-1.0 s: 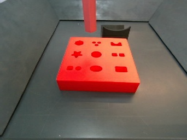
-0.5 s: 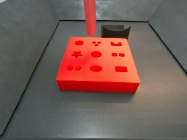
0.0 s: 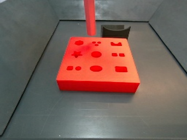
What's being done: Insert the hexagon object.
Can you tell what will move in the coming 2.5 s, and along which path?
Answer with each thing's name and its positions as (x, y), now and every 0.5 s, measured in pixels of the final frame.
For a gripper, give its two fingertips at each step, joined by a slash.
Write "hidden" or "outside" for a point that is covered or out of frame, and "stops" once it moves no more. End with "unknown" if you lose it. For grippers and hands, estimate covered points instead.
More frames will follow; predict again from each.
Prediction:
red hexagonal peg: (90, 12) (84, 16) (81, 18) (78, 23) (76, 24) (76, 28)
gripper: outside (89, 2)/(77, 2) (86, 2)/(74, 3) (83, 9)/(71, 10) (81, 11)/(69, 11) (80, 15)/(69, 15)

